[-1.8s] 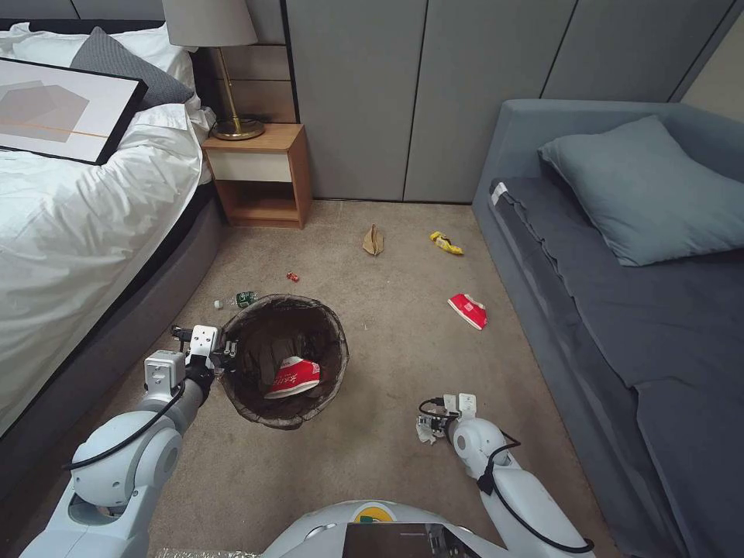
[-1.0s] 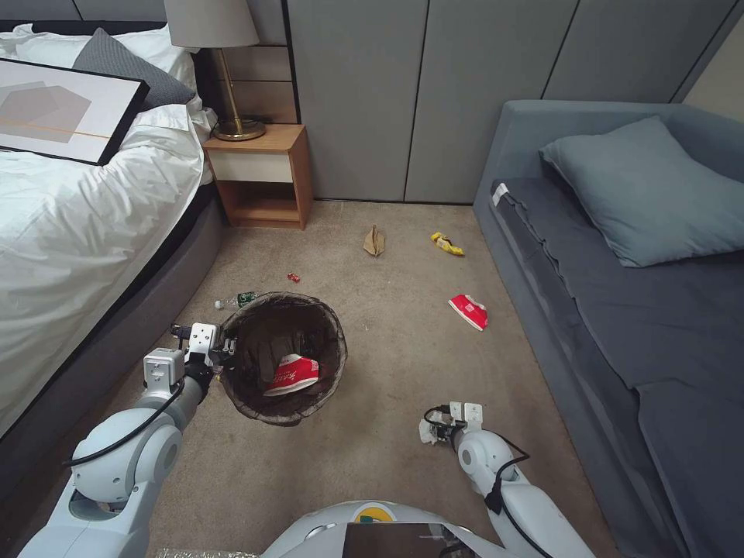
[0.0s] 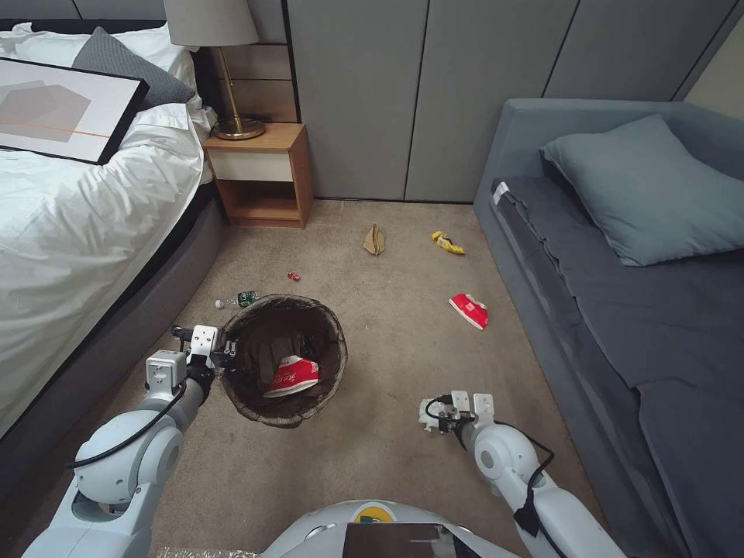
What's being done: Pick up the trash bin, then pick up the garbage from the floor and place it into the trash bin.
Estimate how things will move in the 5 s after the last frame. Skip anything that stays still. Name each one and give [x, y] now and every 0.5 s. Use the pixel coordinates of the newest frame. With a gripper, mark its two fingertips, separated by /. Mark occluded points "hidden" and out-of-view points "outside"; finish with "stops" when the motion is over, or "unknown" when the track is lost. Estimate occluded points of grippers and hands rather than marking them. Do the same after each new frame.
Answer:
crumpled white tissue: [432, 415] [431, 366] [403, 332] [375, 297] [326, 301] [284, 322] [273, 346] [280, 345] [283, 338] [284, 331] [276, 346]
robot's right gripper: [440, 417]/[440, 417] [439, 363]/[439, 363] [422, 309]/[421, 309] [387, 284]/[387, 284] [343, 290]/[343, 290] [288, 318]/[288, 318] [283, 341]/[283, 341] [293, 329]/[280, 341] [305, 317]/[276, 343] [315, 300]/[282, 325] [310, 315]/[277, 341]

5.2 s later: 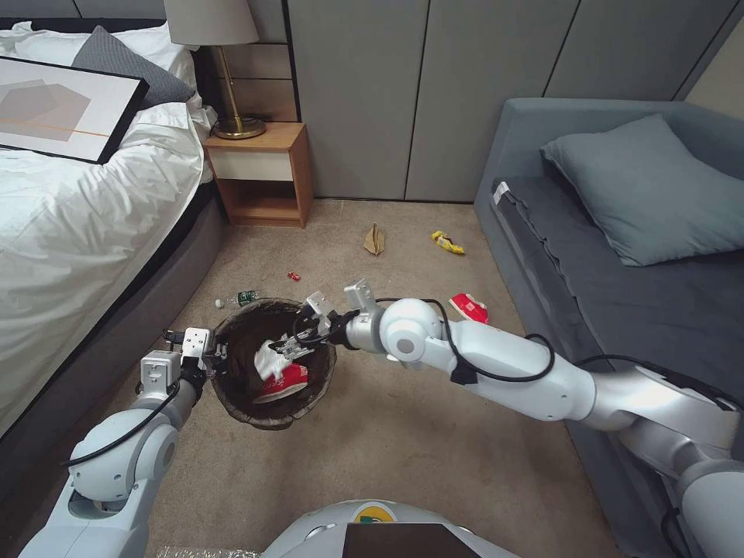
crumpled white tissue: [273, 359] [274, 385] [273, 383] [276, 383] [282, 386] [282, 389] [283, 391] stops
flattened red paper cup: [468, 310] [468, 310] [468, 310] hidden [468, 310] [468, 310] [468, 310] [471, 315] [475, 326] [480, 340] [485, 353]
yellow snack wrapper: [446, 243] [446, 243] [446, 243] [446, 243] [446, 243] [446, 243] [446, 243] [448, 246] [450, 253] [453, 261] [456, 269]
robot's right gripper: [302, 319]/[269, 346] [296, 320]/[262, 346] [337, 283]/[304, 302] [411, 244]/[374, 255] [503, 238]/[459, 240] [551, 288]/[502, 281] [567, 304]/[515, 294] [562, 303]/[511, 294] stops

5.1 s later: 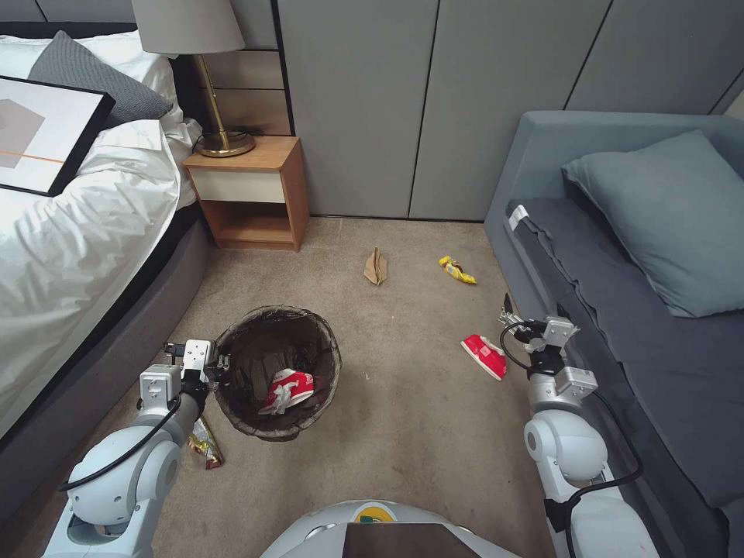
flattened red paper cup: [486, 356] [492, 372] [500, 391] [505, 407] [505, 407] [505, 407] [505, 407] [505, 407] [505, 407] [508, 407] [511, 407]
yellow snack wrapper: [457, 271] [461, 281] [466, 291] [468, 299] stops
robot's right gripper: [559, 303]/[509, 294] [559, 303]/[510, 294] [558, 305]/[508, 296] [557, 305]/[507, 297] [525, 326]/[483, 324] [508, 357]/[471, 357] [515, 377]/[478, 378] [523, 401]/[486, 402] [524, 400]/[487, 401] [529, 404]/[493, 405] [525, 401]/[500, 402]

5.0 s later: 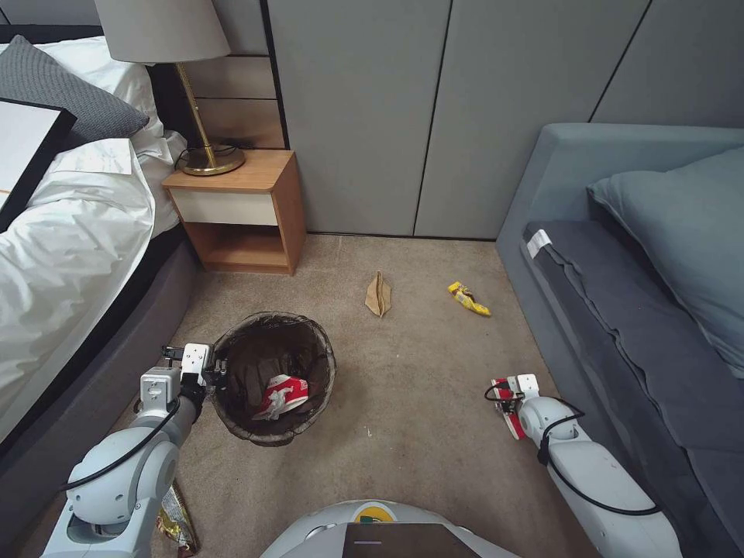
flattened red paper cup: [511, 407] [513, 403] [511, 402] [506, 361] [470, 309] [416, 274] [364, 262] [326, 293] [288, 325] [279, 343] [259, 352]
robot's right gripper: [525, 401]/[500, 402] [515, 397]/[511, 397] [511, 395]/[511, 395] [515, 363]/[514, 363] [471, 306]/[471, 306] [416, 272]/[416, 272] [365, 264]/[365, 264] [282, 293]/[282, 293] [277, 327]/[277, 327] [278, 342]/[278, 342] [247, 358]/[247, 358]

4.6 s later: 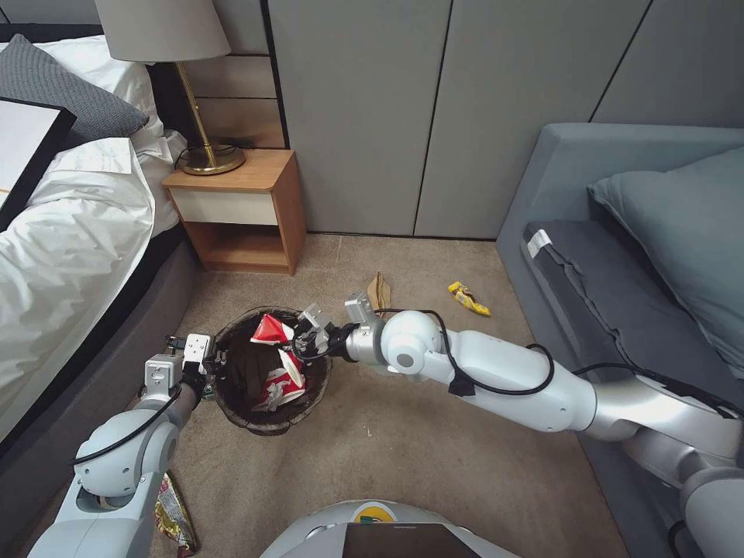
trash bin with black liner: [271, 370] [270, 371] [270, 372] [270, 372] [270, 372] [272, 372] [283, 372] [299, 373] [314, 379] [327, 385] [330, 386]
crumpled white tissue: [272, 393] [271, 395] [271, 395] [272, 395] [269, 397] [267, 397] [273, 396] [287, 394] [301, 395] [313, 398] [316, 399]
flattened red paper cup: [279, 345] [254, 354] [244, 348] [265, 345] [269, 365] [273, 372] [283, 372] [301, 368] [318, 369] [331, 372] [335, 372]
flattened red paper cup: [281, 387] [281, 389] [280, 389] [281, 390] [282, 391] [284, 388] [295, 386] [312, 385] [328, 388] [342, 391] [346, 392]
robot's left gripper: [229, 338]/[229, 338] [228, 339]/[228, 339] [227, 339]/[228, 340] [229, 340]/[229, 340] [228, 339]/[228, 340] [228, 339]/[228, 339] [243, 338]/[243, 338] [257, 332]/[258, 332] [271, 331]/[272, 331] [287, 330]/[287, 331] [294, 334]/[295, 334]
robot's right gripper: [275, 346]/[275, 346] [246, 358]/[244, 359] [245, 338]/[223, 355] [264, 328]/[228, 358] [271, 329]/[235, 358] [261, 325]/[219, 347] [320, 259]/[283, 271] [432, 240]/[396, 246] [506, 279]/[467, 276] [514, 302]/[472, 299] [513, 317]/[472, 314]

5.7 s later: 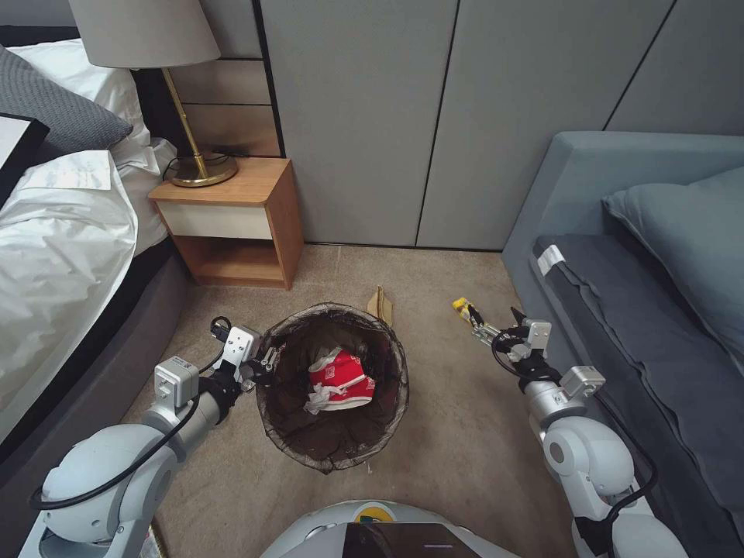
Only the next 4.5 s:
yellow snack wrapper: [474, 316] [484, 339] [489, 355] stops
robot's right gripper: [512, 309]/[471, 306] [512, 311]/[471, 308] [513, 310]/[472, 309] [519, 305]/[477, 305] [496, 316]/[460, 316] [511, 341]/[475, 343] [513, 356]/[478, 358] [512, 355]/[478, 358] [509, 353]/[488, 355] [495, 354]/[493, 355]

